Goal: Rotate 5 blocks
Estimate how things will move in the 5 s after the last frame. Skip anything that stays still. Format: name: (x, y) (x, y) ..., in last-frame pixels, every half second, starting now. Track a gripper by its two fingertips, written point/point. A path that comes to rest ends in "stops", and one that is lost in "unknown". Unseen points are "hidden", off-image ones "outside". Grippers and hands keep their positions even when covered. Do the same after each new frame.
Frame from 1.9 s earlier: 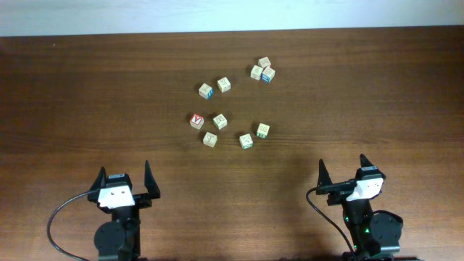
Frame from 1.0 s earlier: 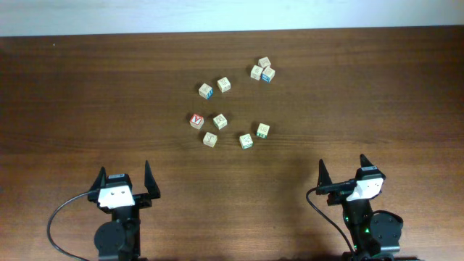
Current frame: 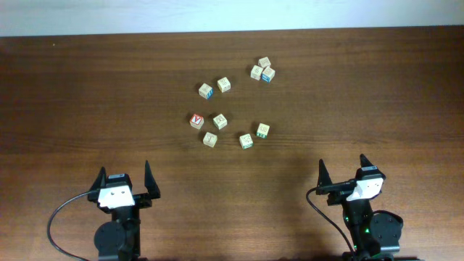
robot's left gripper: (105, 168)/(145, 162) (105, 168)/(145, 162) (105, 168)/(145, 162) (107, 166)/(148, 162) (114, 156)/(156, 158) (129, 117)/(169, 128) (137, 81)/(175, 91) (158, 83)/(191, 91) (156, 95)/(189, 100) (147, 89)/(184, 92) (145, 89)/(182, 92)
robot's right gripper: (322, 161)/(359, 155) (322, 161)/(359, 155) (322, 161)/(359, 155) (321, 158)/(359, 151) (319, 159)/(357, 149) (320, 140)/(359, 126) (298, 94)/(329, 84) (256, 109)/(282, 104) (264, 113)/(285, 116) (258, 122)/(274, 126) (261, 130)/(271, 132)

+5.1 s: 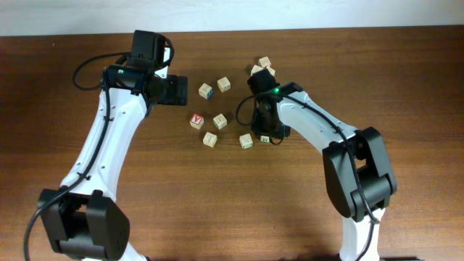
wooden block with green B: (265, 136) (272, 144) (274, 147) stops
wooden block with picture and green side: (246, 141) (246, 141) (246, 141) (246, 141) (248, 142) (254, 148) (262, 148) stops
robot's right gripper: (262, 132)/(272, 134) (269, 145)/(278, 144) (261, 132)/(278, 129) (235, 130)/(251, 126) (240, 141)/(251, 138) (248, 148)/(257, 146) (258, 147)/(267, 146) (256, 144)/(268, 143) (219, 119)/(234, 121) (206, 129)/(226, 135) (205, 138)/(221, 143)

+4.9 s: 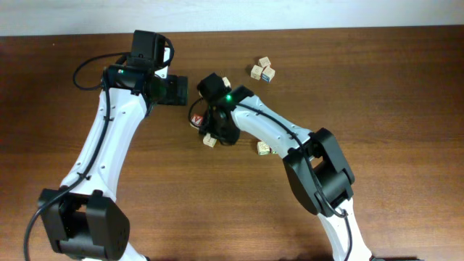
wooden block with letter I: (210, 140) (218, 143) (243, 148) stops
wooden block with green letter side: hidden hidden (220, 121) (220, 121) (220, 121) (220, 122) hidden hidden hidden hidden (229, 148)
robot's right gripper: (205, 135)/(222, 140) (212, 146)/(224, 146) (237, 152)/(250, 152) (237, 149)/(251, 148) (213, 114)/(233, 114) (211, 119)/(228, 123) (214, 123)/(225, 124) (217, 133)/(231, 131) (222, 121)/(231, 120) (220, 143)/(228, 142) (224, 153)/(234, 150)

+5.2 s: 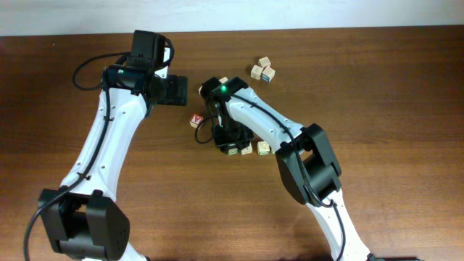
wooden block with letter I: (246, 148) (252, 146) (252, 146) (252, 146) (252, 146) (252, 146) (252, 146) (252, 146) (254, 146) (258, 146) (262, 146)
wooden block with green letter side: (232, 148) (238, 145) (236, 145) (236, 145) (236, 145) (236, 145) (236, 145) (237, 145) (242, 144) (248, 141) (252, 141)
wooden block with red V: (196, 121) (196, 121) (196, 121) (196, 121) (196, 122) (198, 125) (208, 135) (220, 147) (226, 146) (233, 143) (239, 144)
robot's right gripper: (228, 153)/(238, 150) (232, 150)/(243, 148) (204, 116)/(219, 116) (196, 108)/(211, 112) (193, 115)/(206, 119) (197, 122)/(207, 124) (208, 138)/(219, 138) (220, 147)/(231, 145) (224, 145)/(236, 142) (235, 143)/(246, 139) (238, 132)/(248, 130)

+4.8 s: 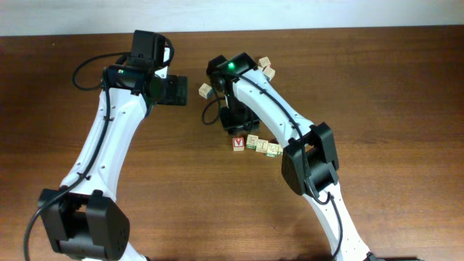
wooden block with red V: (239, 144) (239, 144) (239, 144) (243, 143) (248, 143) stops
robot's right gripper: (236, 136)/(248, 133) (225, 134)/(226, 134) (225, 144)/(225, 144) (236, 142)/(236, 142) (246, 131)/(246, 131) (261, 128)/(261, 128) (260, 133)/(260, 133) (260, 134)/(260, 134) (259, 136)/(259, 136) (259, 136)/(259, 136) (271, 105)/(271, 105)

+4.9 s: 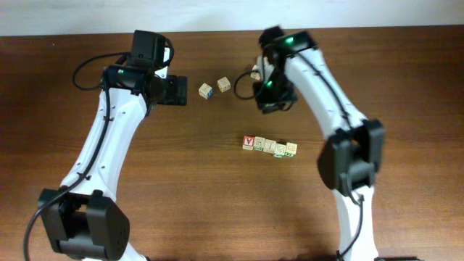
robot's right gripper: (264, 111)/(265, 111) (297, 105)/(298, 105) (281, 152)/(281, 152) (278, 162)/(278, 162) (276, 162)/(276, 162) (277, 159)/(277, 159) (278, 158)/(278, 158) (290, 143)/(290, 143) (293, 135)/(293, 135) (293, 140)/(293, 140) (292, 141)/(292, 141)

